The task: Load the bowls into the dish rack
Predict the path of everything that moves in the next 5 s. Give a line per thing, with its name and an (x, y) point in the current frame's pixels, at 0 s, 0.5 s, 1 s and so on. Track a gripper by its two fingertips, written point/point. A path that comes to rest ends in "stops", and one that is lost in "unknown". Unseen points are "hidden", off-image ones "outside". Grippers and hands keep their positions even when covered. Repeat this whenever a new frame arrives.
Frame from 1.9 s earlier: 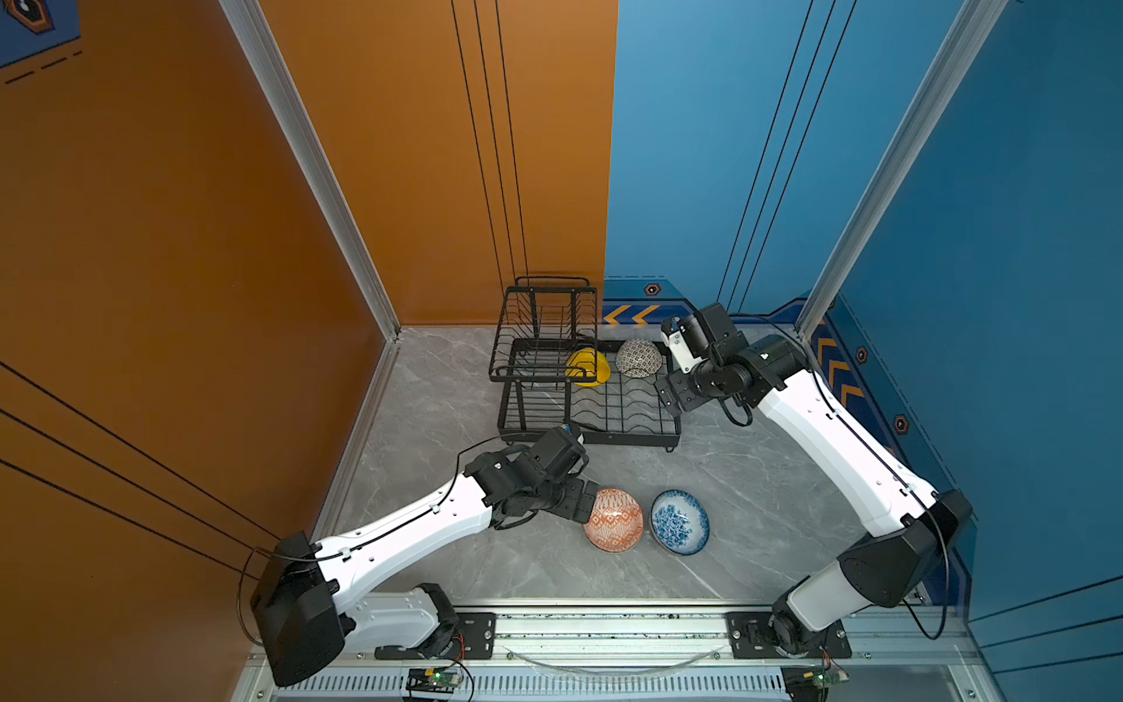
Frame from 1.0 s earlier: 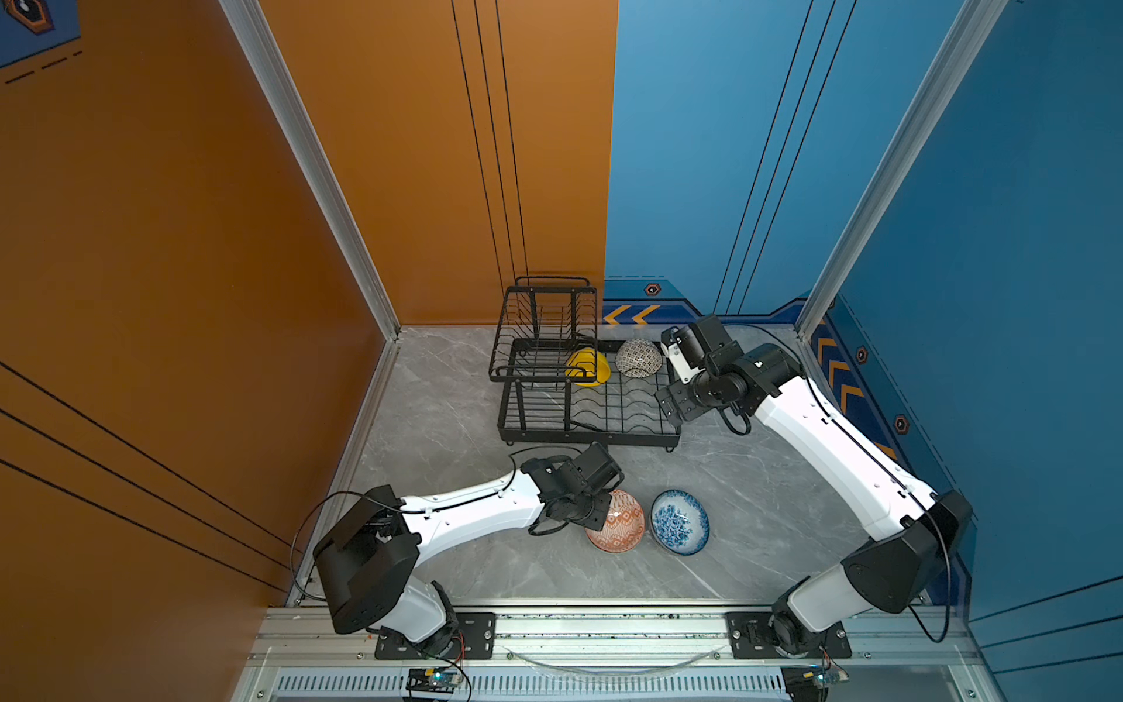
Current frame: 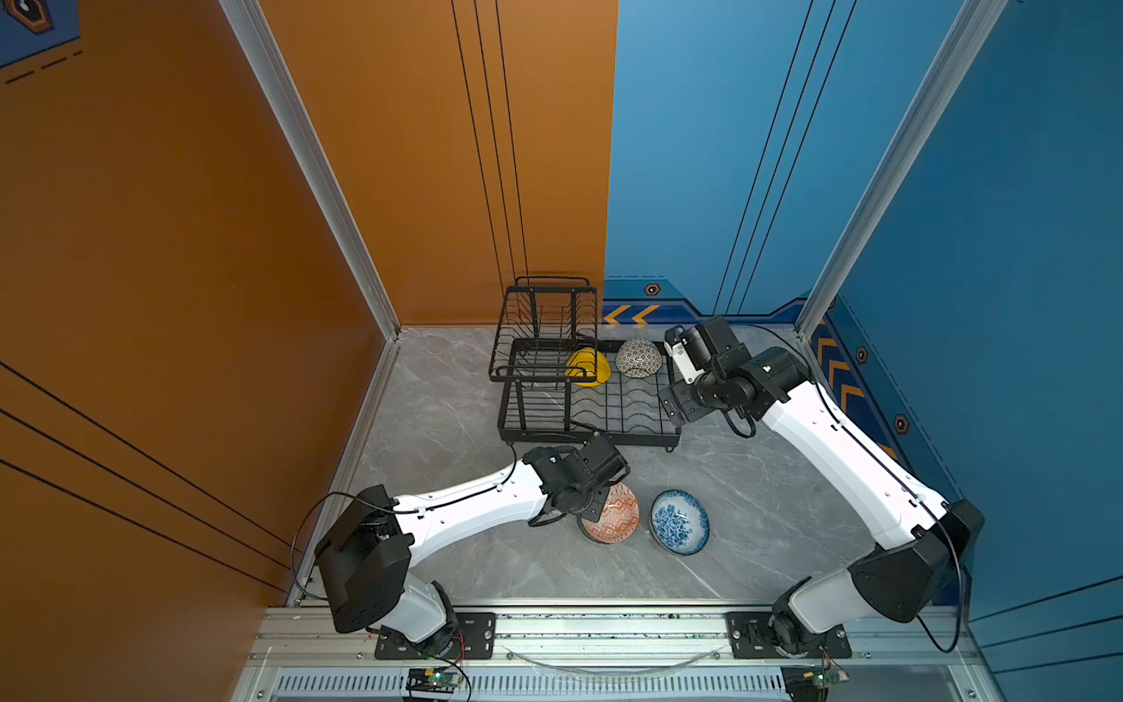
orange patterned bowl: (609, 512) (605, 514) (604, 516) (603, 517) (604, 511) (613, 478) (618, 446) (621, 432) (614, 424) (626, 405) (639, 411)
robot's left gripper: (585, 497)/(588, 499) (580, 498)/(583, 500) (572, 496)/(586, 503) (575, 502)/(583, 506) (576, 501)/(579, 502) (585, 465)/(587, 466) (587, 431)/(590, 432) (594, 417)/(597, 418) (587, 411)/(590, 412) (548, 399)/(594, 411) (539, 401)/(585, 414)
robot's right gripper: (668, 405)/(712, 381) (668, 406)/(712, 382) (668, 407)/(712, 383) (670, 408)/(714, 384) (673, 406)/(718, 383) (679, 404)/(726, 386) (642, 424)/(683, 407) (626, 424)/(651, 417) (631, 413)/(633, 412) (646, 394)/(648, 393) (653, 388)/(654, 386)

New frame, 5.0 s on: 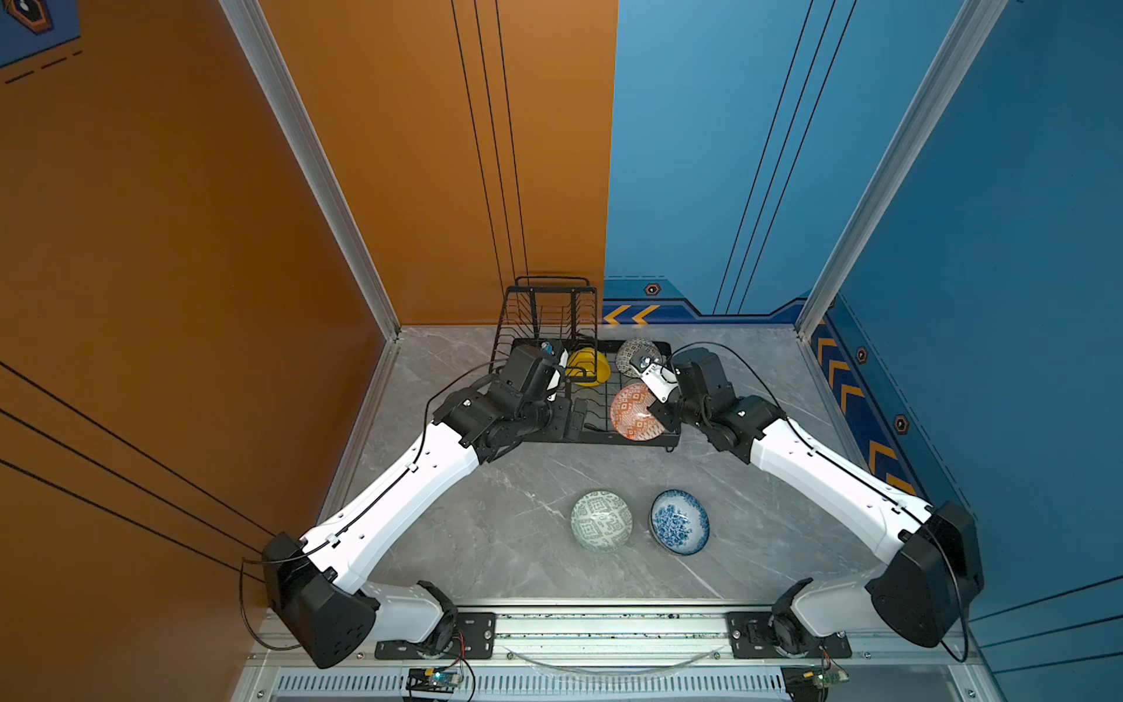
robot's right gripper: (653, 388)/(654, 386) (641, 369)/(642, 367) (632, 369)/(632, 367) (622, 362)/(622, 360) (618, 357)/(618, 356) (610, 356)/(610, 354) (601, 363)/(602, 362) (595, 360)/(595, 359) (594, 361)/(594, 360) (590, 370)/(590, 368) (590, 370)/(591, 368)

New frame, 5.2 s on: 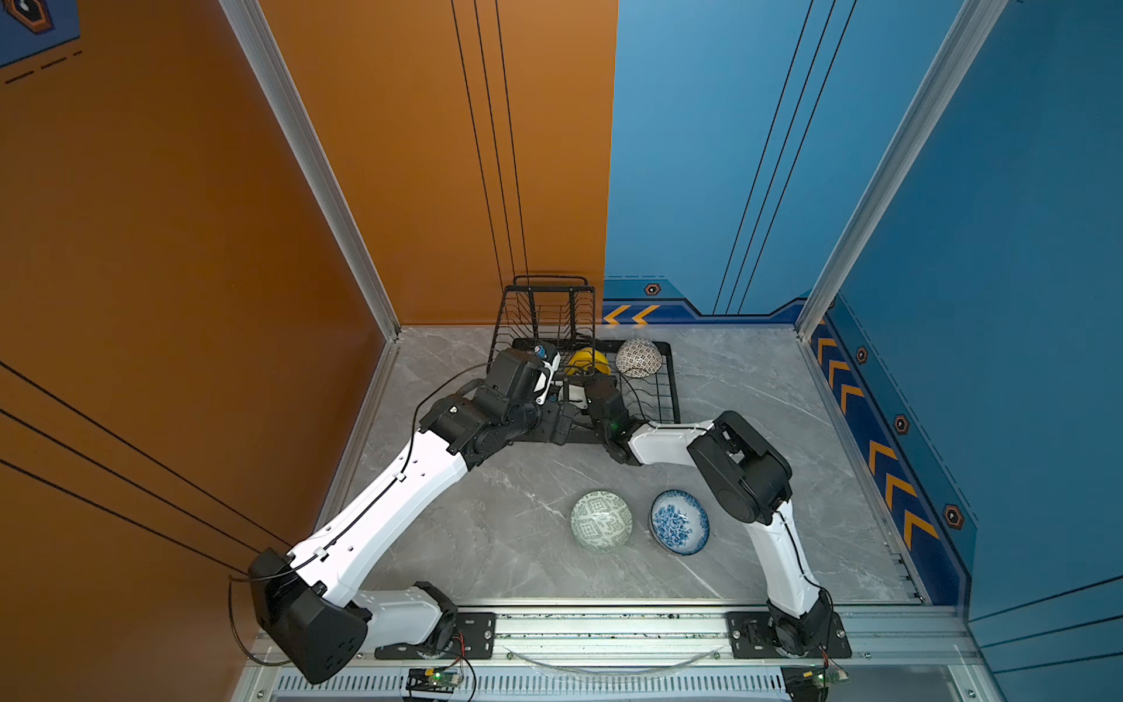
robot's left gripper: (528, 399)/(572, 415) (527, 398)/(572, 415) (527, 399)/(572, 415) (526, 398)/(571, 415) (526, 399)/(571, 415) (525, 400)/(570, 416) (525, 400)/(570, 416) (520, 411)/(565, 427) (530, 472)/(572, 487) (561, 501)/(594, 512) (577, 508)/(595, 514)
robot's right gripper: (592, 372)/(593, 367) (594, 377)/(599, 354) (597, 381)/(605, 348) (605, 390)/(613, 354) (614, 390)/(621, 352) (633, 395)/(641, 357) (650, 395)/(669, 356) (653, 392)/(691, 362) (658, 409)/(697, 385) stops

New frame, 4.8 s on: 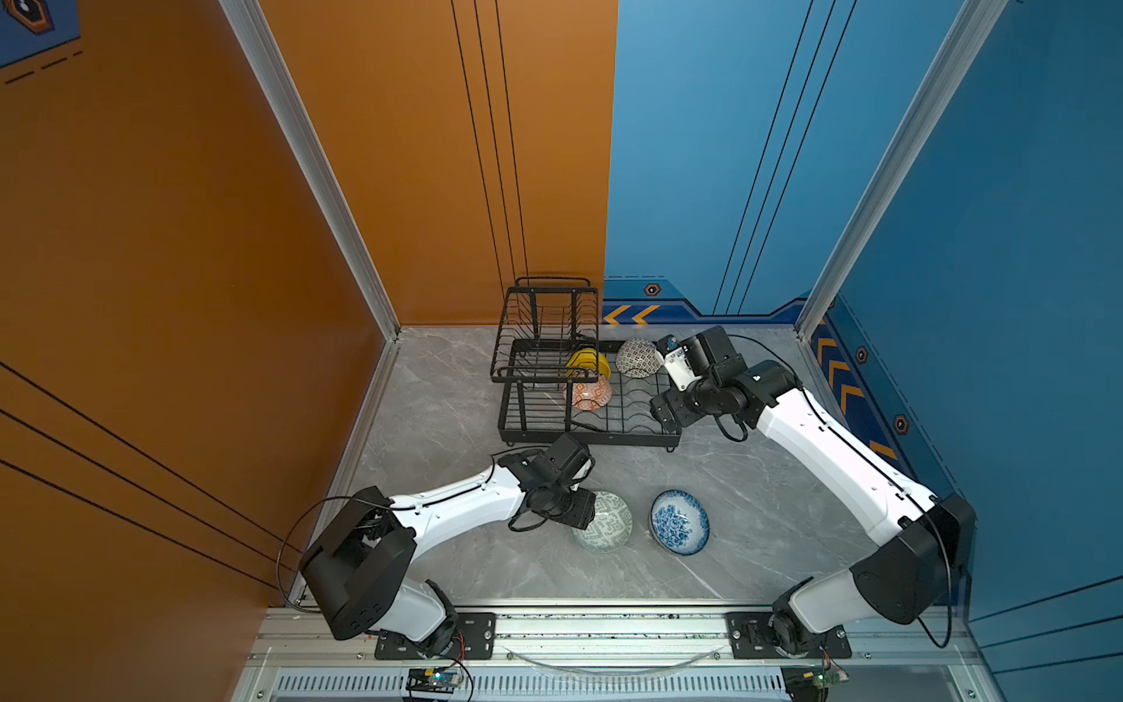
pale green patterned bowl: (600, 519) (604, 519) (600, 516) (590, 506) (589, 478) (595, 447) (615, 425) (625, 405) (633, 392) (640, 388) (643, 380)
robot's left gripper: (570, 510)/(594, 517) (583, 511)/(592, 514) (579, 510)/(581, 510) (566, 498)/(568, 498) (564, 468)/(566, 469) (567, 434)/(569, 435) (587, 415)/(589, 416) (605, 387)/(607, 388) (608, 382)/(610, 382) (613, 378)/(615, 378) (583, 368)/(626, 384)
robot's right gripper: (656, 412)/(695, 388) (656, 411)/(695, 388) (658, 410)/(697, 387) (657, 410)/(697, 387) (655, 415)/(694, 392) (654, 409)/(694, 389) (648, 401)/(688, 387) (641, 393)/(680, 385) (639, 389)/(660, 385) (656, 381)/(659, 381) (666, 373)/(670, 372)

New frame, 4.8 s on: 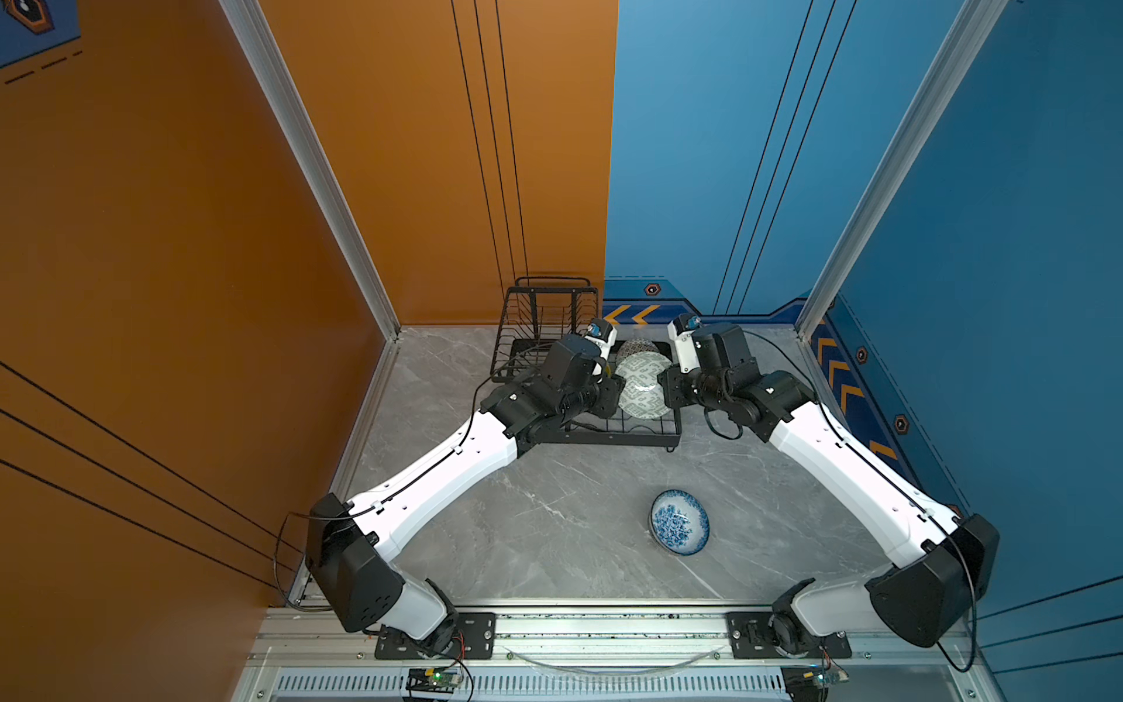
robot's left gripper: (599, 374)/(624, 382) (575, 373)/(621, 391) (572, 380)/(617, 399) stops
robot's right gripper: (662, 377)/(665, 376) (673, 367)/(676, 366) (664, 346)/(667, 343) (654, 335)/(656, 332) (648, 339)/(650, 337) (647, 343)/(649, 341) (649, 353)/(650, 350) (648, 357)/(649, 355) stops

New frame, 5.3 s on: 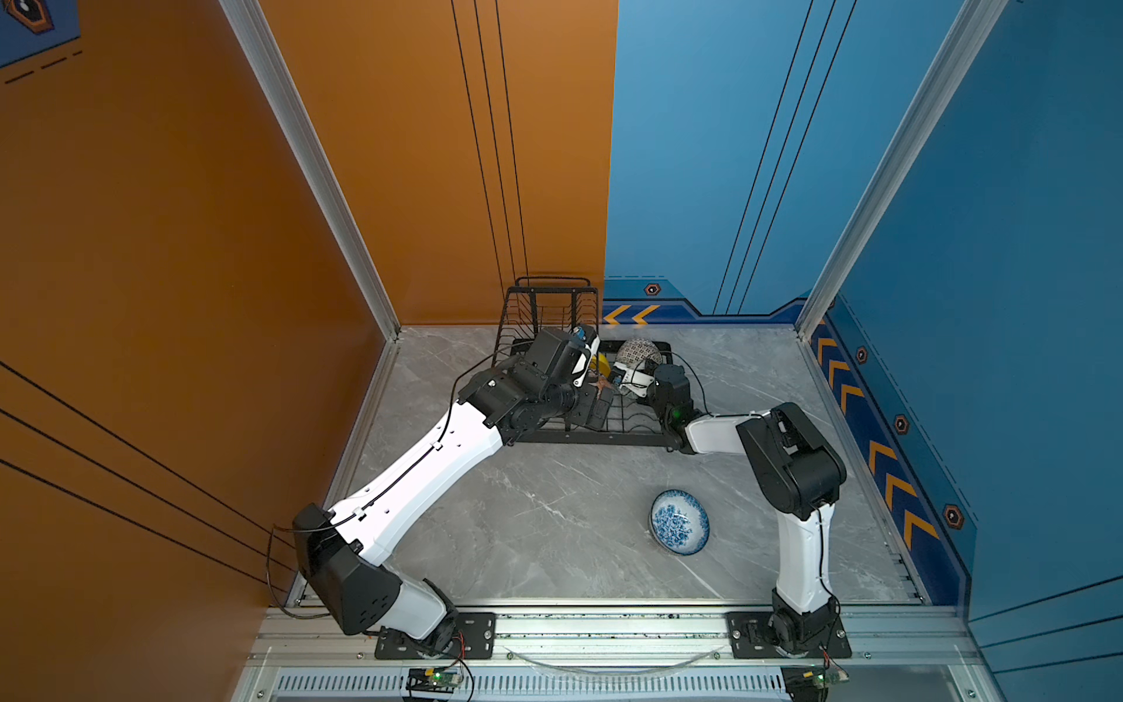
robot's left gripper: (565, 384)/(610, 402) (564, 386)/(609, 404) (563, 387)/(608, 405) (560, 388)/(605, 405) (552, 393)/(598, 412) (567, 423)/(611, 447) (592, 463)/(636, 490) (625, 485)/(656, 505) (643, 493)/(662, 506) (652, 504)/(663, 512) (658, 508)/(660, 509)
robot's right gripper: (645, 368)/(649, 359) (640, 372)/(656, 342) (644, 371)/(663, 337) (655, 375)/(683, 338) (675, 384)/(719, 353) (680, 401)/(724, 378) (686, 417)/(731, 396) stops

